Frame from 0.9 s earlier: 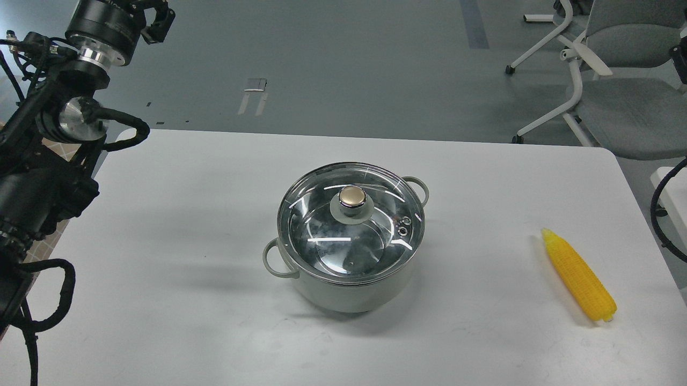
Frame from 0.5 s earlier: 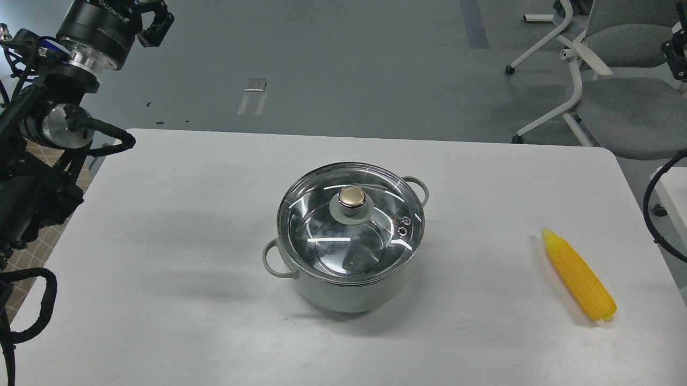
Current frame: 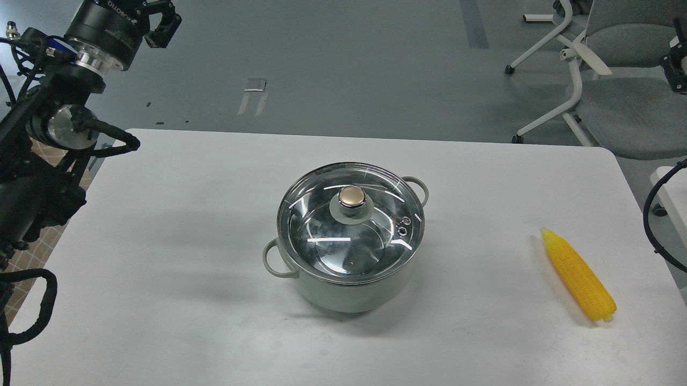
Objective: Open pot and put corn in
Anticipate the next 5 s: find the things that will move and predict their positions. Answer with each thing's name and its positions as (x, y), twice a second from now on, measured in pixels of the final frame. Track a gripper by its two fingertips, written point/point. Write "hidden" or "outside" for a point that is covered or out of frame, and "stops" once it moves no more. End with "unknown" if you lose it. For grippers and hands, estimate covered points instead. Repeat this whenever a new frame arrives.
glass pot lid with brass knob: (351, 221) (351, 221) (351, 221) (351, 221) (351, 221) (354, 213) (265, 184) (167, 195) (145, 227) (156, 247) (162, 249)
robot's left gripper: outside outside/(287, 12) (390, 182)/(369, 145) (374, 204)/(361, 181) (367, 209)/(354, 188) (364, 198)/(357, 187) (299, 155)/(290, 143) (157, 160)/(146, 153) (154, 203)/(143, 198) (162, 224)/(149, 220) (174, 226)/(144, 216)
robot's right gripper: outside/(686, 15) outside outside outside outside outside outside outside outside outside outside

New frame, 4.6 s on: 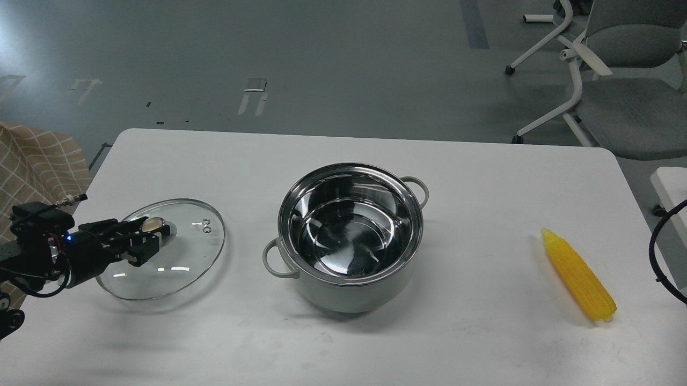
yellow corn cob: (580, 276) (580, 276) (580, 276) (580, 276) (575, 248) (570, 221) (549, 167) (385, 174) (354, 192) (348, 239) (349, 245)
robot's left gripper: (166, 226)/(150, 220) (172, 222)/(141, 213) outside outside outside outside outside outside outside outside outside
robot's right gripper: outside outside outside (592, 179)/(627, 189) (555, 267)/(594, 266) (579, 273)/(579, 273) (544, 167)/(544, 167) (388, 170)/(388, 170) (354, 214)/(372, 199) (347, 221)/(377, 195) outside/(456, 7)

